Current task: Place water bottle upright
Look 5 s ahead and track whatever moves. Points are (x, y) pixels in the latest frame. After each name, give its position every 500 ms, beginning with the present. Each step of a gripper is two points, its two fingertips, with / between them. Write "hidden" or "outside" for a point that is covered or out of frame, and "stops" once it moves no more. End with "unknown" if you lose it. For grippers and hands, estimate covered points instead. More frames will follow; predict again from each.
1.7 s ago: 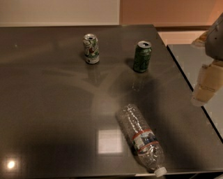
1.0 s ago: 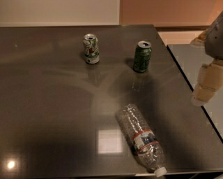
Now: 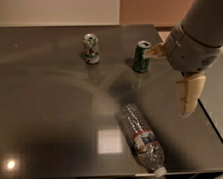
clear plastic water bottle: (142, 138) (142, 138) (142, 138) (142, 138) (142, 138) (142, 138) (142, 138) (144, 139) (143, 135) (137, 123) (129, 105)
robot gripper with beige fingers: (144, 56)/(185, 116) (123, 72)/(181, 126) (111, 92)/(182, 135) (107, 114)/(186, 142) (111, 127)/(188, 145) (115, 136)/(188, 146) (119, 141)/(183, 146) (126, 145)/(172, 146) (128, 140)/(160, 142) (122, 128)/(151, 133) (114, 109)/(139, 121)

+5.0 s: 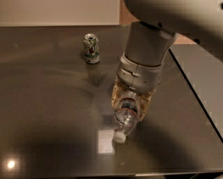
clear plastic water bottle: (129, 105) (125, 100) (121, 99) (117, 100) (113, 96) (116, 89) (120, 85) (126, 85) (132, 86) (135, 87) (136, 85)
robot gripper with beige fingers: (114, 109)/(139, 121) (113, 97)/(132, 115) (112, 90)/(125, 113) (111, 86)/(118, 112) (110, 81)/(111, 107) (115, 73)/(114, 99) (122, 70)/(119, 94) (128, 70)/(125, 93) (136, 71)/(130, 93) (139, 72)/(133, 93) (141, 72)/(135, 91)

